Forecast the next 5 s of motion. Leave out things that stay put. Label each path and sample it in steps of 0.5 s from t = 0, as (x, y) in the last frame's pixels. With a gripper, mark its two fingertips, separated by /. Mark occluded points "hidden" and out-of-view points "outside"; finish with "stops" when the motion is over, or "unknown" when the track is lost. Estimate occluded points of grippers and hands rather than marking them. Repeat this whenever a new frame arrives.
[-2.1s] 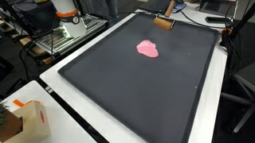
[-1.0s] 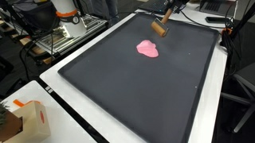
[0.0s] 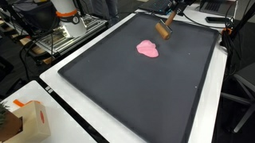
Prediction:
wooden hand roller: (166, 25) (175, 28) (177, 26) (174, 21) (168, 18) (162, 16) (154, 18) (146, 27) (143, 36) (143, 43) (144, 49)
gripper: (172, 10)/(178, 12) (181, 13)/(188, 13) (184, 9)/(191, 8) outside outside outside outside (144, 16)/(149, 9) (138, 33)/(143, 23) (137, 41)/(141, 31) (138, 48)/(143, 37)

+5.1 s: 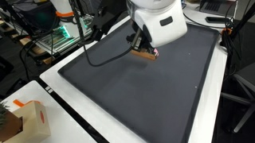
wooden hand roller: (144, 49) (144, 53) (145, 54) (147, 51) (149, 43) (152, 34) (153, 20) (151, 7) (147, 3) (146, 8) (145, 14)
gripper: (138, 48)/(143, 38) (138, 52)/(142, 41) (139, 53)/(143, 43) (141, 51)/(145, 41) (145, 44)/(148, 33) (150, 28)/(152, 18) (155, 4)/outside outside outside outside outside

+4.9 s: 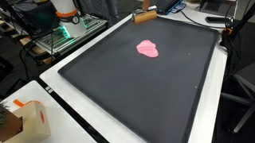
wooden hand roller: (145, 11) (144, 23) (144, 34) (145, 39) (145, 41) (152, 43) (153, 44) (147, 43) (143, 42) (137, 42) (149, 44)
gripper: outside (151, 11)/(145, 6) (150, 23)/(144, 18) (152, 28)/(144, 24) (153, 29)/(145, 26) (159, 31)/(151, 29) (161, 33)/(152, 30) (153, 33)/(146, 29) (151, 34)/(144, 29) (146, 35)/(139, 29) (154, 34)/(147, 29)

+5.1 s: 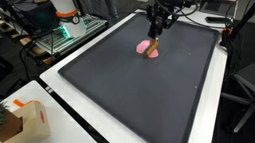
wooden hand roller: (152, 45) (149, 44) (147, 44) (143, 43) (139, 42) (140, 40) (148, 31) (149, 23) (145, 23) (140, 23) (146, 31)
gripper: (159, 35)/(151, 31) (162, 35)/(154, 32) (155, 34)/(148, 30) (152, 34)/(145, 29) (147, 34)/(140, 29) (148, 33)/(141, 28) (155, 18)/(148, 13) (153, 10)/(147, 4) (153, 11)/(147, 5) (139, 18)/(136, 8) (138, 31)/(138, 19)

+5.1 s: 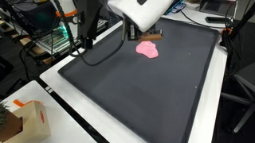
wooden hand roller: (148, 33) (147, 41) (146, 50) (146, 55) (145, 58) (146, 58) (148, 55) (152, 47) (155, 38) (156, 33) (157, 32)
gripper: (138, 35)/(138, 22) (137, 44)/(138, 32) (138, 52)/(140, 40) (138, 56)/(140, 45) (138, 60)/(140, 48) (138, 60)/(140, 49) (141, 59)/(142, 48) (149, 46)/(149, 36) (157, 32)/(155, 23) (159, 28)/(156, 21) (160, 28)/(156, 21)

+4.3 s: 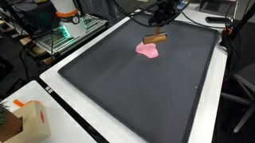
wooden hand roller: (156, 34) (157, 32) (158, 31) (158, 30) (156, 30) (156, 29) (155, 29) (153, 29) (154, 27) (154, 25) (154, 22)
gripper: (160, 27)/(157, 19) (159, 29)/(156, 21) (163, 24)/(158, 18) (167, 16)/(160, 13) (165, 15)/(157, 13) (164, 14)/(156, 13) (163, 14)/(156, 13) (162, 14)/(154, 13) (162, 12)/(154, 11) (161, 9)/(153, 9) (161, 6)/(153, 6)

